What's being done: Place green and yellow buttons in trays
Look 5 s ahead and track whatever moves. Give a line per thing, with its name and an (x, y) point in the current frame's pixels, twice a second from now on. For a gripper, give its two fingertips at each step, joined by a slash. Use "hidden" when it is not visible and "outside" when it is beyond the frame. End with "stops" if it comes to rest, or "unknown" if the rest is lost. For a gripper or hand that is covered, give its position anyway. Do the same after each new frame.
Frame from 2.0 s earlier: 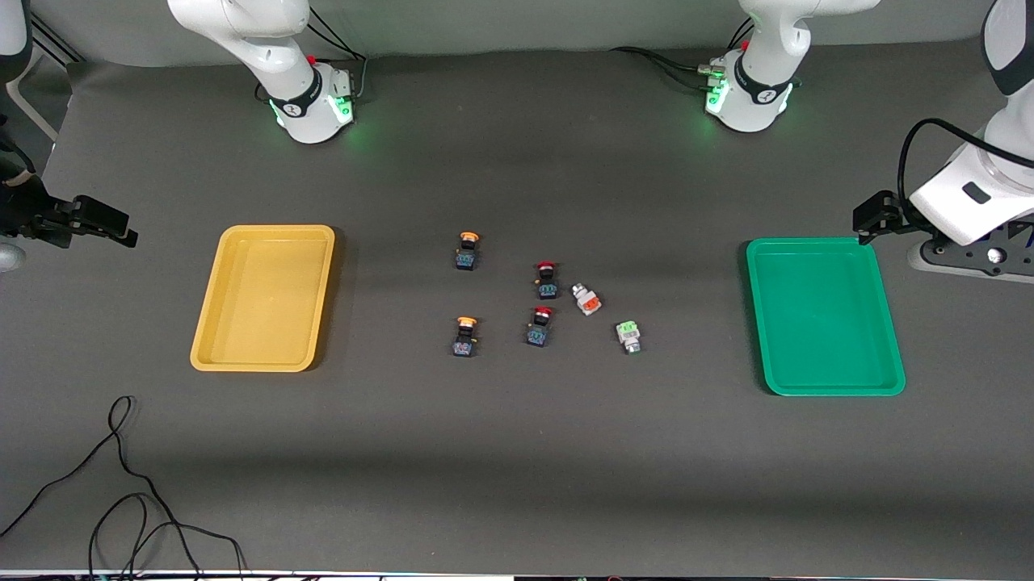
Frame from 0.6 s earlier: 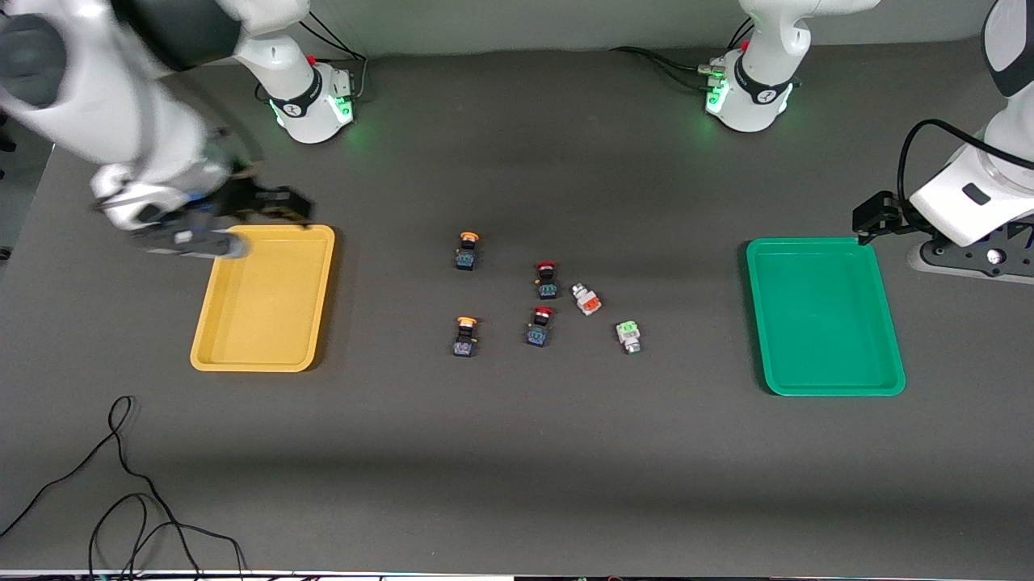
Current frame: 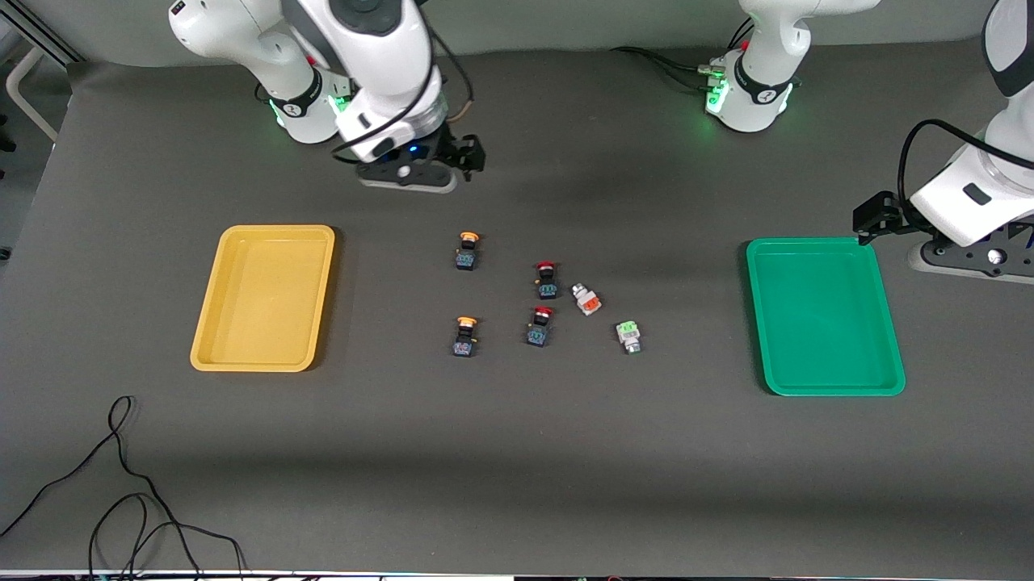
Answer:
yellow-capped black button: (467, 250) (467, 250) (468, 250) (477, 249) (478, 247) (468, 238) (340, 272) (217, 290) (233, 302) (243, 309) (244, 310)
white and green button: (628, 336) (628, 336) (628, 336) (628, 336) (628, 336) (628, 336) hidden hidden hidden (855, 315) (878, 322)
robot's left gripper: (864, 240)/(939, 247) (864, 240)/(940, 247) (859, 241)/(932, 246) (792, 267)/(849, 268) (653, 322)/(700, 313) (618, 350)/(657, 340) (614, 341)/(650, 332) (617, 338)/(634, 331) (714, 307)/(736, 302) (828, 305)/(853, 305) (865, 315)/(888, 317)
robot's right gripper: (412, 172)/(465, 177) (430, 207)/(478, 211) (440, 245)/(480, 248) (446, 262)/(481, 265) (458, 266)/(475, 268) (444, 247)/(464, 249) (324, 289)/(348, 287) (198, 317)/(220, 312) (230, 318)/(247, 314) (227, 325)/(253, 320) (205, 333)/(247, 322)

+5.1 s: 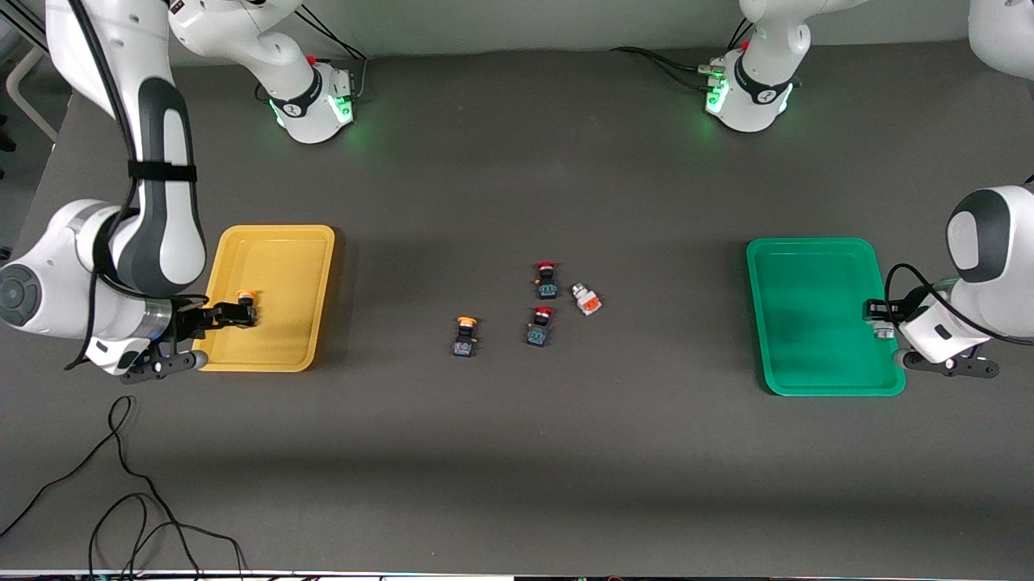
yellow-capped black button: (465, 336) (465, 336) (465, 336) (472, 336) (479, 336) (422, 332) (360, 327) (290, 319) (266, 309) (286, 313) (291, 316)
white and green button: (882, 323) (871, 320) (854, 318) hidden hidden hidden hidden (851, 316) stops
white and orange button: (586, 299) (586, 299) (586, 299) (586, 299) (586, 299) (586, 299) (586, 299) (586, 299) (586, 302) (591, 301) (674, 296)
robot's left gripper: (867, 315)/(890, 317) (858, 315)/(878, 317) (844, 314)/(864, 316) (839, 314)/(884, 319) (787, 306)/(838, 308) (648, 323)/(694, 309) (574, 335)/(611, 317) (577, 318)/(613, 299) (587, 311)/(609, 299) (592, 310)/(609, 300) (666, 305)/(687, 299)
robot's right gripper: (205, 333)/(248, 322) (310, 322)/(359, 319) (419, 341)/(464, 345) (443, 345)/(482, 350) (457, 349)/(475, 352) (455, 344)/(474, 347) (398, 331)/(419, 331) (260, 331)/(280, 327) (265, 323)/(282, 318) (280, 323)/(297, 319) (255, 335)/(294, 325)

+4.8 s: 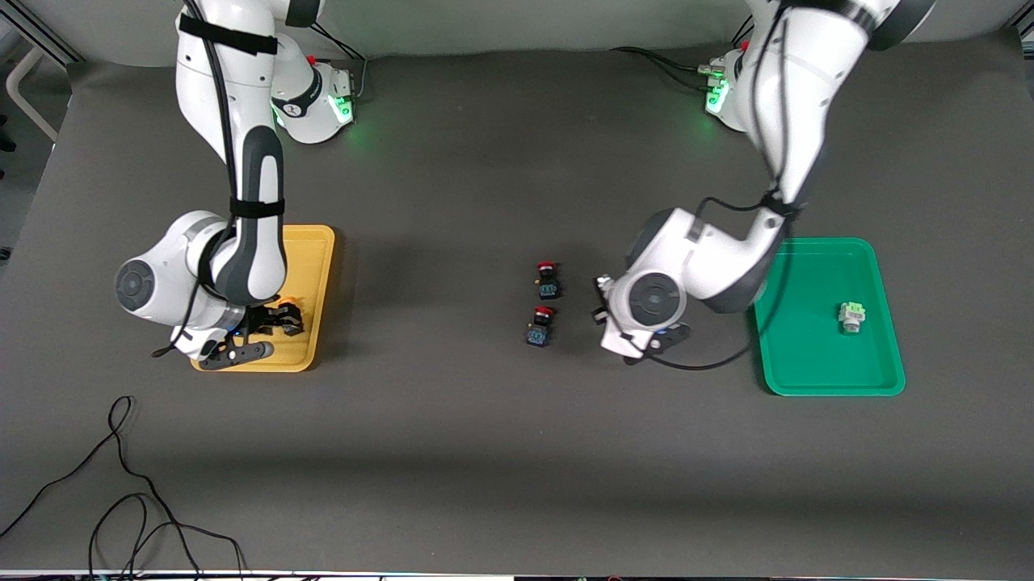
white and orange button: (606, 299) (759, 293) (815, 312) (808, 315) (800, 317) stops
robot's left gripper: (616, 307)/(633, 298) (758, 308)/(781, 307) (809, 331)/(831, 333) (791, 328)/(811, 330) (795, 326)/(841, 330) (847, 278)/(910, 282) (880, 241)/(957, 245) (884, 241)/(961, 244) (877, 222)/(958, 224) (871, 211)/(945, 211) (863, 211)/(935, 211)
robot's right gripper: (270, 331)/(297, 324) (238, 333)/(281, 322) (192, 314)/(245, 299) (155, 286)/(218, 274) (119, 272)/(182, 261) (99, 264)/(160, 252) (83, 251)/(143, 242) (75, 247)/(135, 246) stops

